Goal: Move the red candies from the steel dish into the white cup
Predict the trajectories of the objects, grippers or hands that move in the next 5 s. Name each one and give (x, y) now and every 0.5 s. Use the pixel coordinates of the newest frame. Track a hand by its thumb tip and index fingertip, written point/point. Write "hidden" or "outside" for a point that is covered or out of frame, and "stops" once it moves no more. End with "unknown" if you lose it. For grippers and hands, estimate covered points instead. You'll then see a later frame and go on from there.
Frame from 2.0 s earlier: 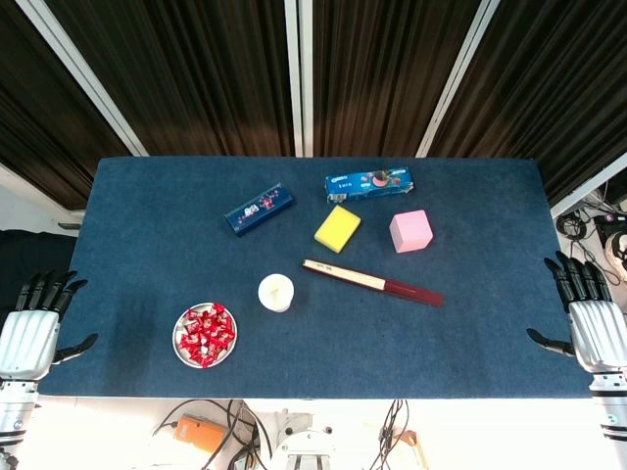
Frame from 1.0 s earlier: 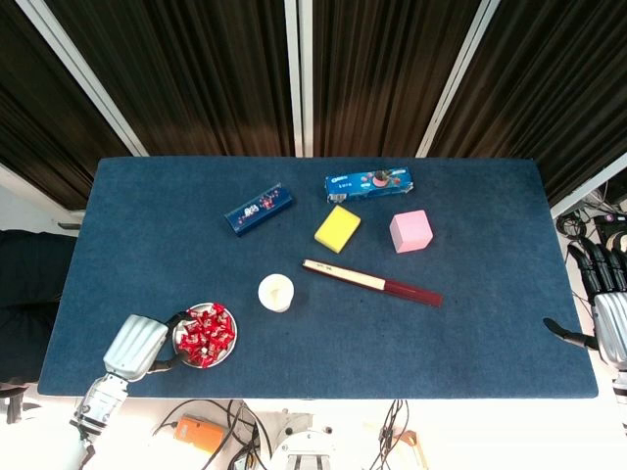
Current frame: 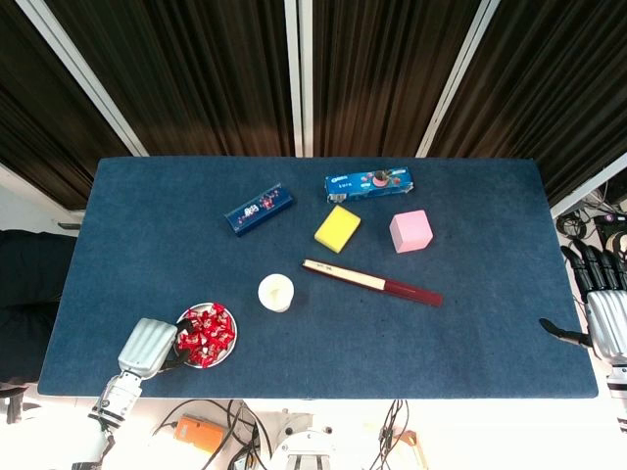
red wrapped candy: (186, 341) (203, 322) (246, 295) (272, 291) stops
red wrapped candy: (208, 322) (208, 322) (208, 322) hidden (208, 322) (208, 322) (206, 322) (203, 319) (244, 295) (271, 283) (275, 287)
left robot hand: (188, 352)/(190, 325) (202, 331)/(205, 314) (242, 303)/(245, 288) (262, 300)/(266, 275) (246, 313)/(251, 275) (221, 334)/(222, 305) (212, 337)/(212, 312) (211, 327)/(207, 312) (249, 300)/(247, 288) (274, 290)/(273, 275) (240, 294)/(245, 261)
right robot hand: (540, 320)/(562, 248) (540, 321)/(563, 249) (543, 322)/(568, 249) (549, 322)/(576, 250) (548, 321)/(575, 248) (544, 319)/(570, 247) (544, 320)/(570, 248) (545, 320)/(572, 248) (549, 323)/(577, 250) (552, 323)/(581, 251) (552, 322)/(582, 249)

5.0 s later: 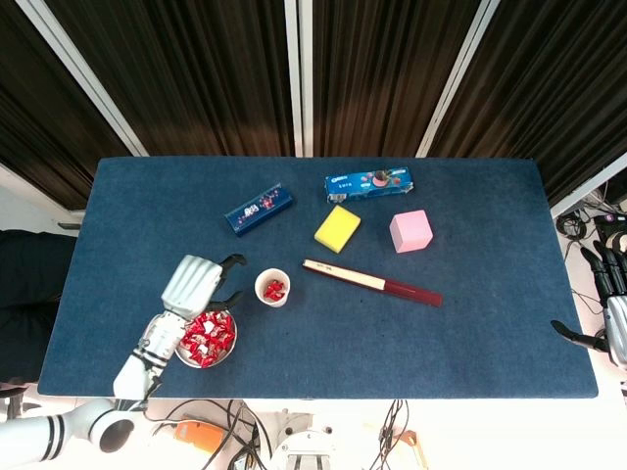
red wrapped candy: (195, 315) (195, 315) (195, 315) (195, 317) (201, 310) (232, 293) (264, 287) stops
left robot hand: (240, 294)/(245, 261) (199, 322)/(205, 296) (193, 324)/(198, 303) (195, 324)/(198, 308) (201, 317)/(202, 303) (231, 299)/(232, 285) (257, 296)/(260, 279) (227, 310)/(230, 285) (220, 318)/(225, 292) (223, 318)/(225, 297) (218, 315)/(219, 301)

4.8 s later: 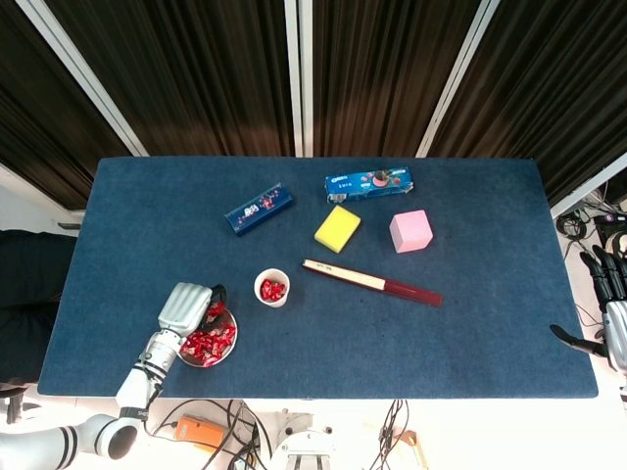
red wrapped candy: (216, 309) (207, 309) (220, 292) (266, 285) (275, 286) stops
red wrapped candy: (218, 322) (215, 321) (215, 320) hidden (215, 320) (215, 320) (213, 319) (211, 318) (206, 318) (211, 309) (248, 290)
left robot hand: (220, 316)/(222, 301) (214, 313)/(214, 302) (225, 300)/(228, 288) (276, 289)/(276, 278) (262, 291)/(266, 267) (224, 311)/(230, 286) (212, 325)/(218, 301) (211, 325)/(215, 306) (208, 323)/(211, 307) (215, 314)/(215, 300) (250, 296)/(251, 281)

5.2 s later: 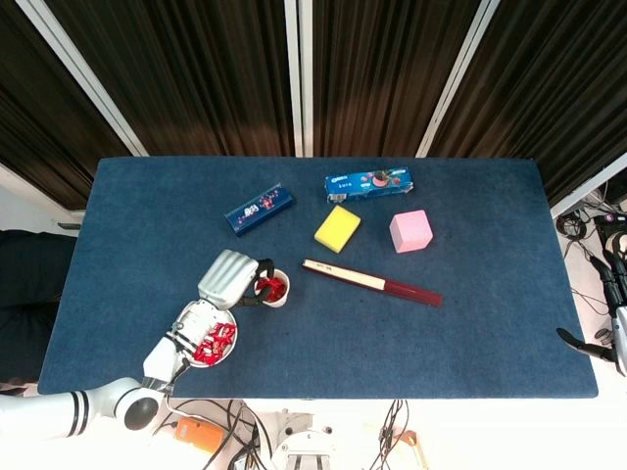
red wrapped candy: (217, 331) (217, 331) (217, 331) (217, 330) (215, 328) (214, 328) (229, 304) (262, 286) (273, 286) stops
left robot hand: (268, 289)/(270, 274) (259, 291)/(265, 263) (212, 323)/(221, 299) (213, 337)/(221, 313) (213, 338)/(219, 315) (213, 337)/(217, 318) (226, 312)/(230, 294) (259, 293)/(263, 276) (253, 293)/(261, 267) (231, 319)/(239, 291) (225, 346)/(233, 318)
right robot hand: (557, 330)/(591, 258) (555, 329)/(587, 257) (547, 327)/(577, 255) (547, 326)/(578, 254) (546, 325)/(576, 253) (546, 326)/(575, 253) (548, 326)/(577, 254) (553, 327)/(583, 255) (551, 326)/(582, 254) (547, 325)/(576, 253) (546, 326)/(574, 254)

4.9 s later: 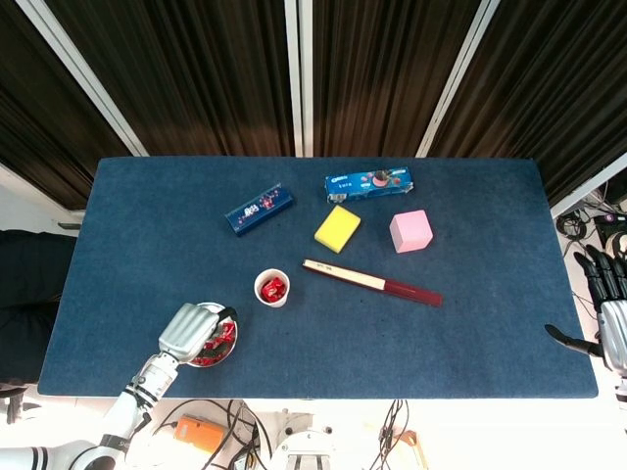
red wrapped candy: (227, 332) (227, 332) (226, 331) (223, 316) (238, 299) (266, 288) stops
red wrapped candy: hidden hidden hidden hidden (192, 325) hidden hidden (191, 325) (191, 325) (191, 326) (222, 299)
left robot hand: (225, 346)/(234, 318) (223, 346)/(229, 319) (220, 344)/(226, 318) (220, 327)/(223, 306) (235, 308)/(237, 290) (259, 296)/(265, 274) (240, 303)/(246, 275) (201, 321)/(204, 295) (193, 333)/(195, 309) (192, 333)/(193, 316) (222, 307)/(223, 291)

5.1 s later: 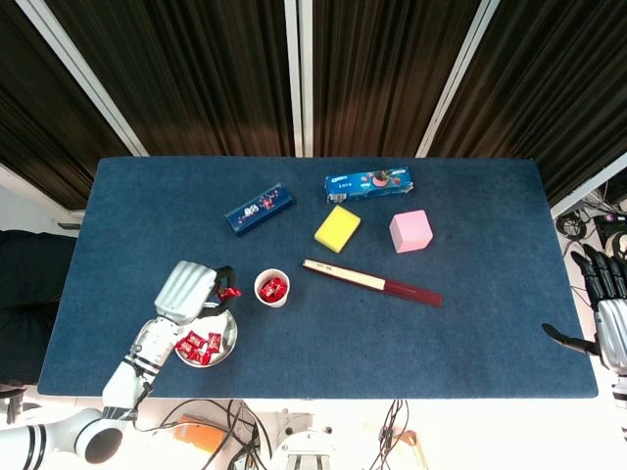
red wrapped candy: (229, 293) (273, 286) stops
red wrapped candy: (184, 349) hidden hidden (185, 349) (183, 347) (186, 346) (195, 338) (231, 310) (268, 286) stops
left robot hand: (229, 301)/(231, 284) (272, 293)/(273, 277) (245, 307)/(251, 277) (192, 338)/(199, 309) (179, 355)/(191, 327) (183, 356)/(193, 332) (193, 347)/(200, 328) (230, 316)/(233, 301) (268, 293)/(272, 274) (260, 300)/(267, 268) (224, 313)/(232, 280)

